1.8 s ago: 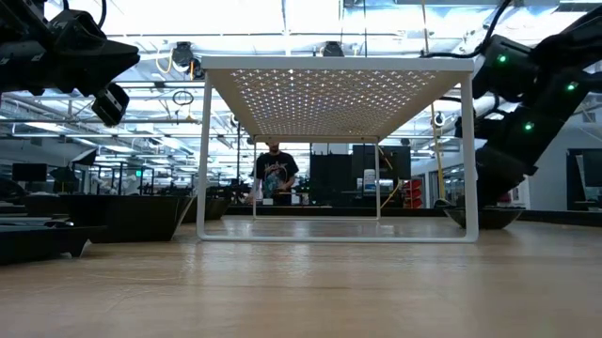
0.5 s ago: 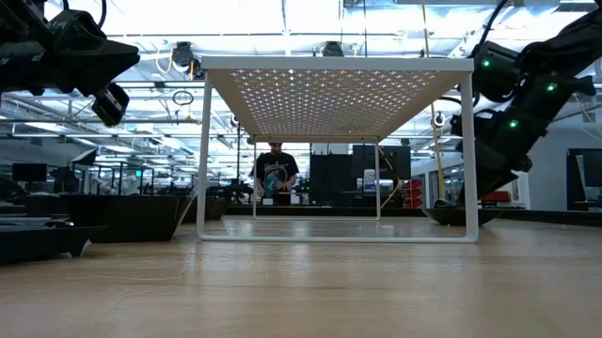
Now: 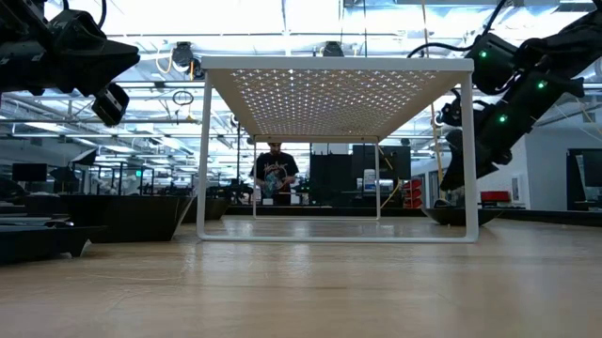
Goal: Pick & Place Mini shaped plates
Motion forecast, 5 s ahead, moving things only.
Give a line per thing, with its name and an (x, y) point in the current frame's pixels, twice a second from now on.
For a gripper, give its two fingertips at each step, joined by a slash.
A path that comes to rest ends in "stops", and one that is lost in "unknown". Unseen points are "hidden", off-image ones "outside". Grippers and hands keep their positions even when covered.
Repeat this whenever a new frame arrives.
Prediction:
robot's right gripper: (443, 195)/(451, 194) (466, 210)/(474, 210) (463, 218)/(471, 220) (463, 219)/(470, 220) (465, 220)/(467, 220) (457, 212)/(457, 212) (419, 131)/(419, 131) (375, 78)/(375, 78) (361, 91)/(361, 91) (361, 92)/(362, 95) (361, 90)/(362, 95)

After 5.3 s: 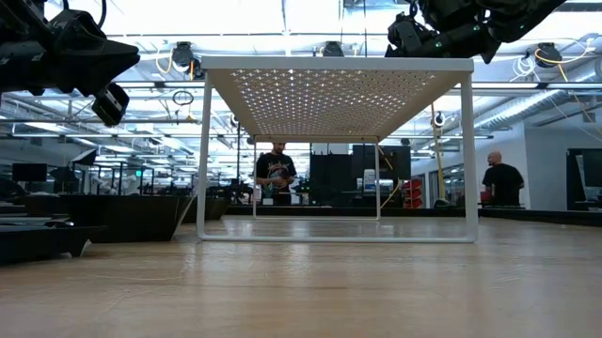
robot's right gripper: (361, 90)/(362, 95) (361, 91)/(362, 95) (368, 74)/(369, 79) outside/(397, 2) outside outside outside outside outside outside outside

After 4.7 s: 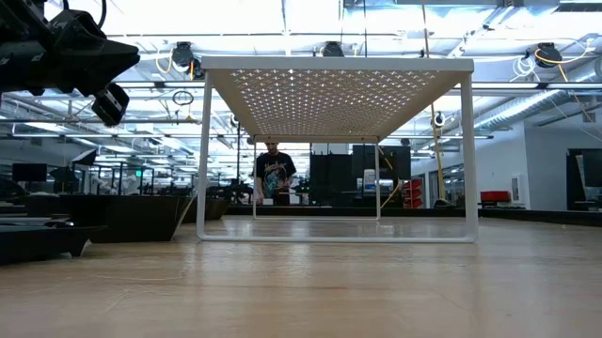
robot's right gripper: outside outside (414, 17)/(414, 17) (348, 84)/(348, 84) (355, 101)/(355, 101) (354, 98)/(357, 102) (410, 30)/(409, 38) (461, 59)/(460, 60) (476, 63)/(476, 63) (475, 80)/(475, 80) (493, 74)/(493, 74)

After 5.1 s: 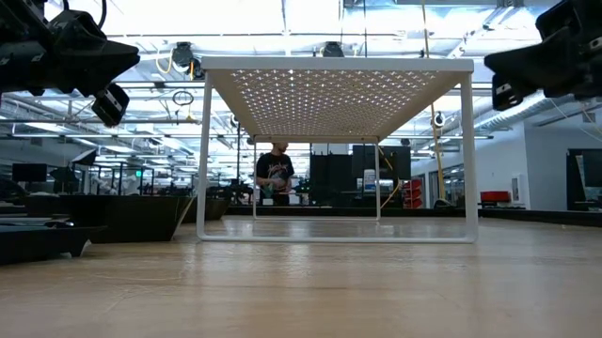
robot's left gripper: (139, 56)/(137, 52) (139, 56)/(137, 52) (139, 56)/(136, 52) (139, 56)/(137, 52) (142, 57)/(139, 54) (155, 62)/(154, 60) (163, 84)/(163, 82) (150, 91)/(152, 90) (177, 138)/(192, 132) (192, 189)/(207, 186) (202, 183)/(215, 179)
robot's right gripper: (488, 82)/(488, 82) (490, 94)/(490, 94) (481, 100)/(481, 100) stops

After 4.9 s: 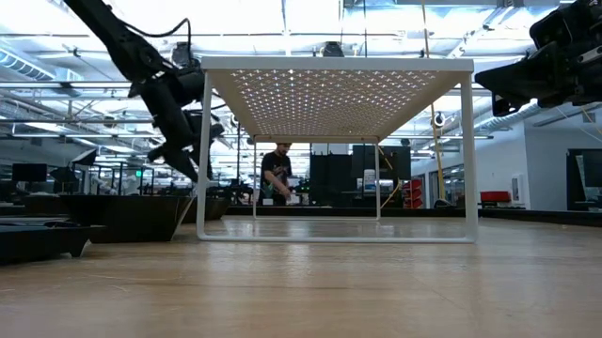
small black bowl: (207, 207) (207, 207) (207, 207) (207, 207) (207, 207) (206, 182) (215, 127) hidden hidden hidden hidden
robot's left gripper: (200, 182)/(213, 178) (204, 194)/(218, 193) (205, 211)/(219, 211) (205, 206)/(218, 206) (208, 206)/(213, 206) (210, 197)/(211, 197) (221, 104)/(221, 104) (260, 70)/(261, 69) (275, 93)/(276, 93) (277, 87)/(278, 87) (215, 64)/(225, 63)

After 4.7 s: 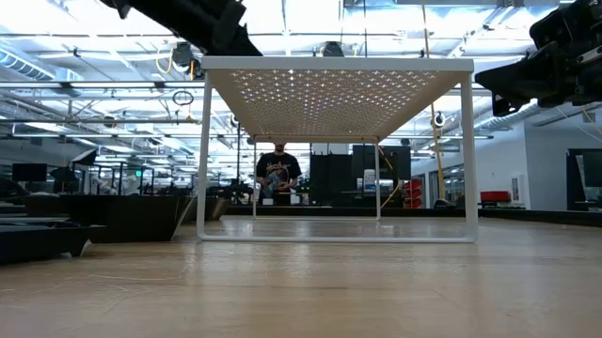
small black bowl: (205, 209) (205, 209) (205, 209) (205, 209) (205, 209) (205, 209) (203, 199) (200, 183) (198, 166) (223, 86) (254, 33)
robot's left gripper: (270, 68)/(272, 67) (184, 97)/(199, 94) (178, 173)/(198, 173) (167, 200)/(188, 201) (166, 209)/(188, 210) (169, 210)/(190, 211) (174, 210)/(185, 211) (180, 210)/(180, 210) (184, 158)/(185, 158) (223, 73)/(224, 73) (255, 63)/(256, 63)

